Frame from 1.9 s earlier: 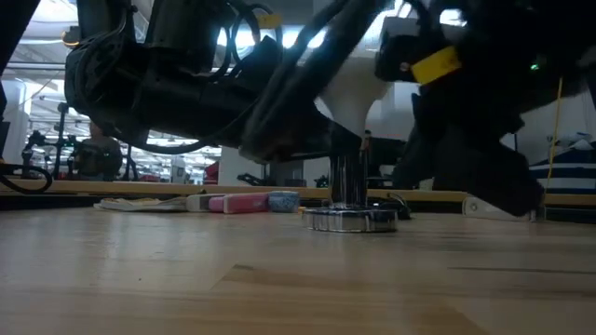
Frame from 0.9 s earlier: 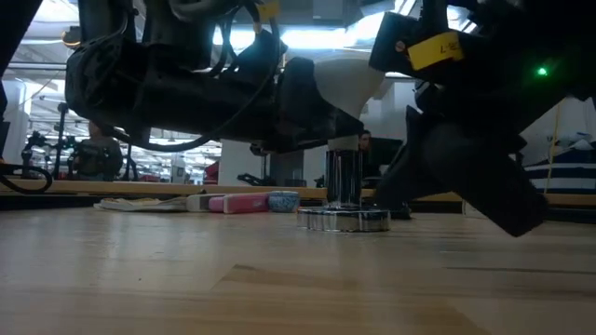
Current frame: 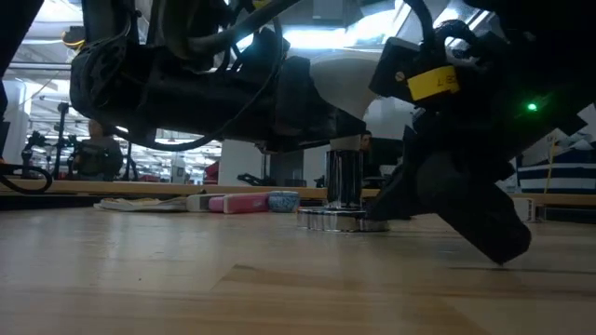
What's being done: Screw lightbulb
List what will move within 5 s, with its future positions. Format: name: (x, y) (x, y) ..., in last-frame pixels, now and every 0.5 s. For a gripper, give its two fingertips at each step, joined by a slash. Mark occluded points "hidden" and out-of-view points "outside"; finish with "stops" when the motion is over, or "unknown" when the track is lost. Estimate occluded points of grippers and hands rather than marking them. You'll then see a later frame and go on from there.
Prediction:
bundled black power cord: (377, 207) (375, 207) (355, 207) (325, 207) (324, 207) (321, 206) (305, 205) (272, 205) stops
robot's right gripper: (372, 194)/(372, 193) (373, 191)/(373, 191) (394, 205)/(394, 204) (399, 199)/(399, 198) (385, 163)/(385, 162) (383, 189)/(383, 189) (385, 199)/(385, 198) (375, 190)/(375, 190) (381, 158)/(381, 158) (365, 197)/(365, 197) (400, 191)/(400, 190)

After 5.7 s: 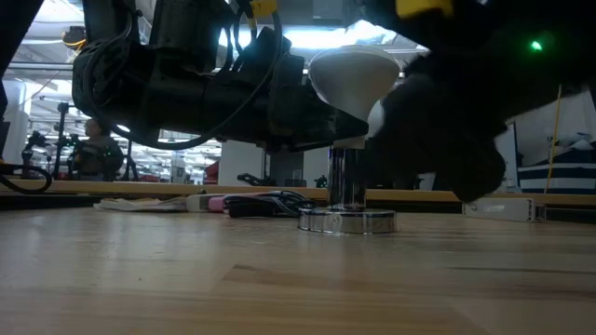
bundled black power cord: (271, 205) (263, 205) (251, 205) (234, 206) stops
robot's right gripper: (354, 152)/(354, 152) (336, 204)/(336, 204) (384, 203)/(385, 203) (391, 183)/(391, 183) (360, 174)/(360, 173) (358, 201)/(358, 201) (397, 203)/(397, 202) (410, 184)/(410, 184) (385, 169)/(385, 169) (368, 202)/(369, 202) (381, 200)/(381, 200)

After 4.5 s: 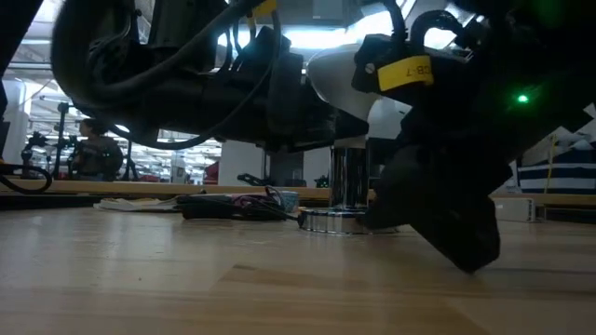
white light bulb: (351, 93) (351, 93) (351, 92) (351, 85) (351, 81) (351, 81) (351, 82) (350, 87) stops
robot's left gripper: (356, 135)/(365, 130) (356, 135)/(365, 129) (356, 134)/(365, 128) (358, 130)/(366, 123) (355, 130)/(365, 123) (355, 128)/(365, 119) (355, 126)/(365, 118) (355, 129)/(365, 120) (354, 130)/(364, 122) (354, 134)/(364, 127) (353, 136)/(363, 130)
robot's right gripper: (368, 202)/(369, 202) (381, 200)/(381, 200) (393, 193)/(393, 193) (439, 169)/(439, 168) (535, 20)/(535, 20) outside (490, 75)/(490, 76) (402, 161)/(402, 161) (356, 214)/(356, 214) (373, 224)/(373, 224) (388, 232)/(389, 232)

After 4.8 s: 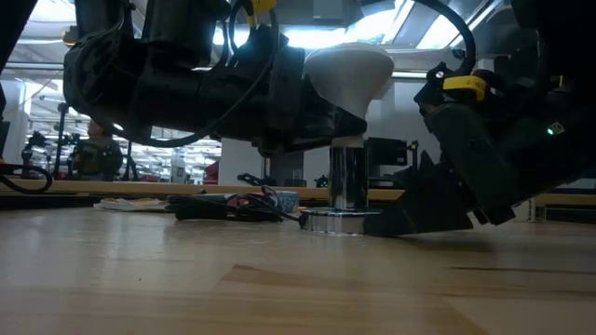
bundled black power cord: (229, 207) (222, 207) (217, 207) stops
robot's left gripper: (354, 136)/(364, 129) (354, 137)/(364, 131) (354, 137)/(364, 130) (343, 141)/(363, 132) (316, 111)/(334, 106) (244, 136)/(250, 124) (221, 131)/(217, 106) stops
robot's right gripper: (379, 227)/(379, 227) (408, 229)/(408, 229) (421, 208)/(421, 208) (422, 204)/(422, 204) (425, 170)/(425, 170) (441, 37)/(441, 37) (445, 13)/(445, 14) (445, 13)/(444, 14) (445, 14)/(445, 14) (437, 7)/(435, 10) (442, 1)/(428, 27)

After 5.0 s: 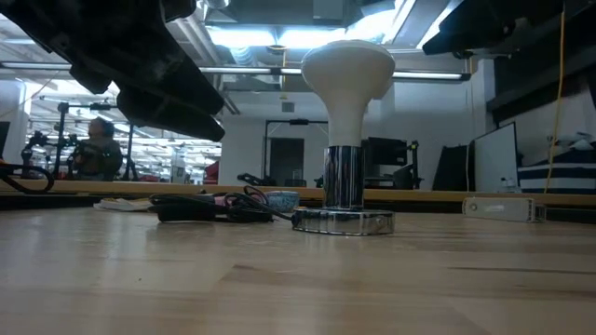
robot's left gripper: (221, 131)/(217, 106) (221, 128)/(208, 112) (225, 130)/(217, 113) (258, 128)/(271, 105) (305, 132)/(326, 107) (219, 101)/(222, 80) (155, 98)/(163, 77) (210, 175)/(226, 157) (253, 153)/(275, 131) (264, 162)/(286, 141) (297, 147)/(315, 125)
robot's right gripper: (442, 1)/(428, 27) (440, 4)/(427, 29) (448, 1)/(430, 30) (452, 74)/(432, 82) (440, 118)/(423, 115) (453, 108)/(427, 111) (451, 101)/(425, 107) (449, 99)/(424, 106) (446, 101)/(423, 106) stops

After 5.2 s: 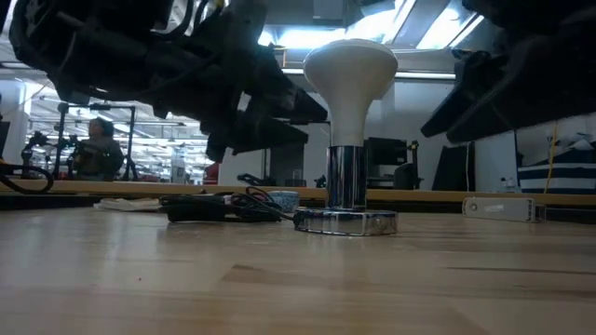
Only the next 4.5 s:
white light bulb: (350, 88) (361, 87) (369, 86) (368, 85) stops
chrome lamp socket base: (346, 196) (356, 196) (363, 196) (363, 196) (363, 196) (362, 195) (361, 194) (361, 195) (361, 194) (353, 193)
robot's left gripper: (306, 137)/(322, 116) (325, 151)/(342, 136) (363, 136)/(382, 122) (368, 136)/(385, 122) (370, 134)/(381, 126) stops
robot's right gripper: (447, 107)/(424, 108) (451, 133)/(429, 128) (413, 187)/(401, 173) (398, 187)/(389, 175) (397, 187)/(391, 173) (397, 178)/(383, 171) (393, 155)/(385, 151) (484, 56)/(473, 60) (442, 133)/(440, 139) (374, 184)/(378, 187)

